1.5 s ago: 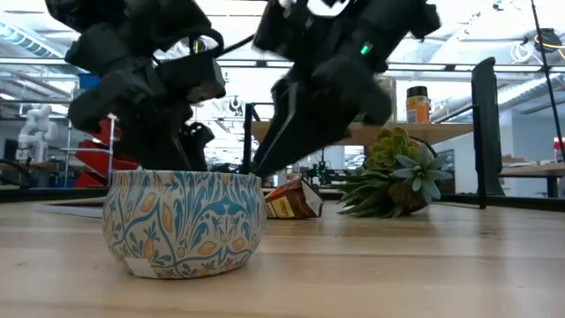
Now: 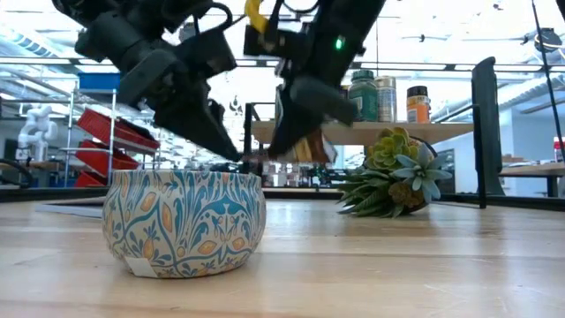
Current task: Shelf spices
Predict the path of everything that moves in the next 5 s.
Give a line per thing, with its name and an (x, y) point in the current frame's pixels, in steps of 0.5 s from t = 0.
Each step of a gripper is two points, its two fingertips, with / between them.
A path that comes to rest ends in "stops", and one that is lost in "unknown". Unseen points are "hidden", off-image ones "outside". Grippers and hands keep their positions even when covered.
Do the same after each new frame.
orange snack bag: (298, 148) (347, 83) (395, 18) (428, 36) (445, 75) (439, 73) (432, 71) (392, 43) (361, 23) (373, 39) (395, 57)
robot's left gripper: (238, 167)/(230, 165) (247, 84)/(244, 76) (246, 79)/(243, 71) (246, 78)/(242, 70) (247, 77)/(243, 69) (247, 76)/(243, 69) (247, 75)/(240, 67) (245, 73)/(234, 64) (239, 74)/(226, 63) (242, 72)/(230, 62) (243, 73)/(230, 64)
robot's right gripper: (272, 168)/(272, 168) (305, 96)/(305, 96) (372, 31)/(372, 31) (411, 38)/(411, 38) (430, 76)/(430, 76) (432, 94)/(432, 94) (423, 81)/(423, 81) (387, 62)/(387, 62) (343, 13)/(343, 13) (355, 39)/(355, 39) (384, 58)/(384, 58)

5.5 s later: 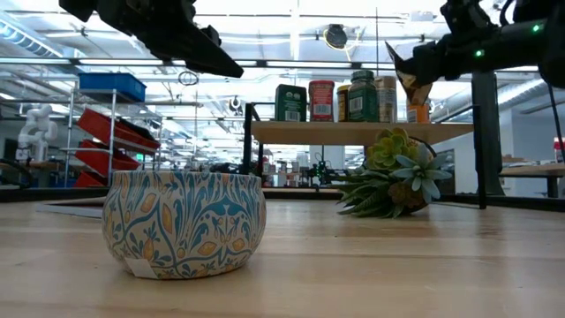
orange snack bag: (411, 76) (408, 88) (403, 97) (402, 99) (402, 100) (412, 110) stops
robot's left gripper: (242, 75)/(229, 67) (242, 77)/(229, 69) (239, 81)/(226, 74) (237, 83)/(224, 76) (235, 86)/(221, 80) (235, 86)/(221, 80) (235, 86)/(221, 80) (235, 86)/(221, 80) (235, 86)/(221, 79) (239, 43)/(228, 31) outside
robot's right gripper: (400, 76)/(400, 76) (397, 87)/(397, 87) (390, 106)/(390, 106) (388, 104)/(390, 103) (386, 106)/(391, 105) (385, 98)/(392, 97) (389, 85)/(398, 83) (379, 36)/(388, 34) outside outside outside

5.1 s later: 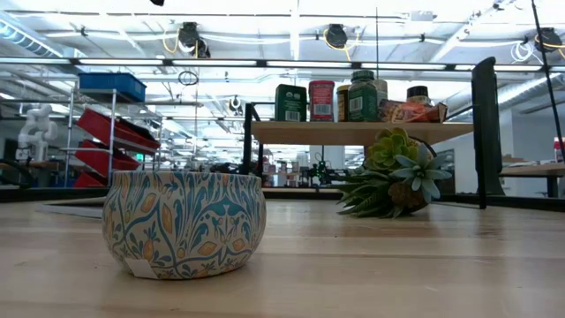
robot's left gripper: outside outside outside (155, 8)/outside (163, 47)/(156, 37) (167, 82)/(162, 73) (169, 86)/(163, 78) (169, 86)/(163, 81) stops
robot's right gripper: outside outside outside outside outside/(474, 2) (469, 46)/(456, 52) (446, 81)/(439, 84) (437, 91)/(434, 93) stops

